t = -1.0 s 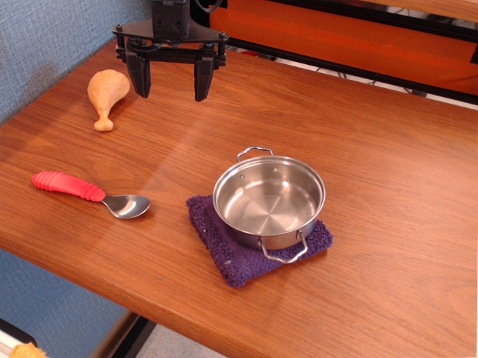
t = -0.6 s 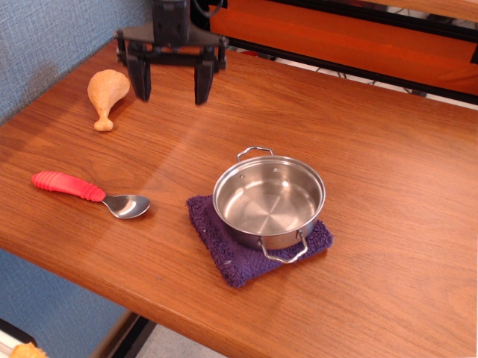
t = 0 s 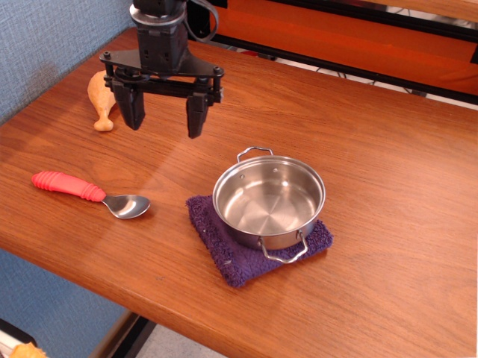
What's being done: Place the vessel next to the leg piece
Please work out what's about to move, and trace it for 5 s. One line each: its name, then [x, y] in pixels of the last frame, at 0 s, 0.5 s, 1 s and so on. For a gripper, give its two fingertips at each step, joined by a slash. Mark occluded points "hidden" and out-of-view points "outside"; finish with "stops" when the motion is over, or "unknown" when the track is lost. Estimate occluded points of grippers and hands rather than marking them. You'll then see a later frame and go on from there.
small steel pot: [270, 202] [270, 202] [270, 202] [267, 199] [265, 195] [260, 150] [243, 109] [227, 112] [201, 116] [194, 117] [188, 121]
black robot gripper: [135, 129]/[193, 137] [171, 173]/[230, 184] [187, 199]/[243, 210] [197, 199]/[231, 205] [207, 198]/[219, 201] [207, 164]/[220, 161] [200, 135]/[214, 125] [188, 138]/[199, 128] [164, 141]/[176, 131] [155, 144]/[170, 133] [146, 151]/[167, 139]

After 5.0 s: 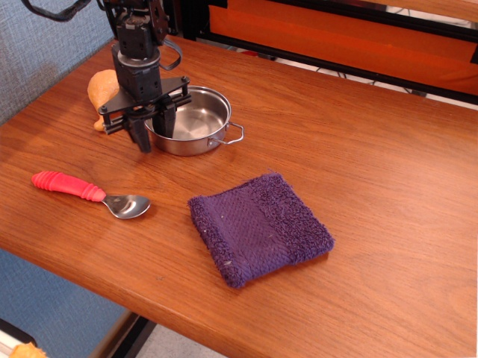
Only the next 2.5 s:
black robot gripper: [146, 151]/[167, 139] [143, 130]/[191, 117] [218, 142]/[279, 140] [279, 163]/[344, 174] [294, 168]/[364, 183] [308, 181]/[383, 194]

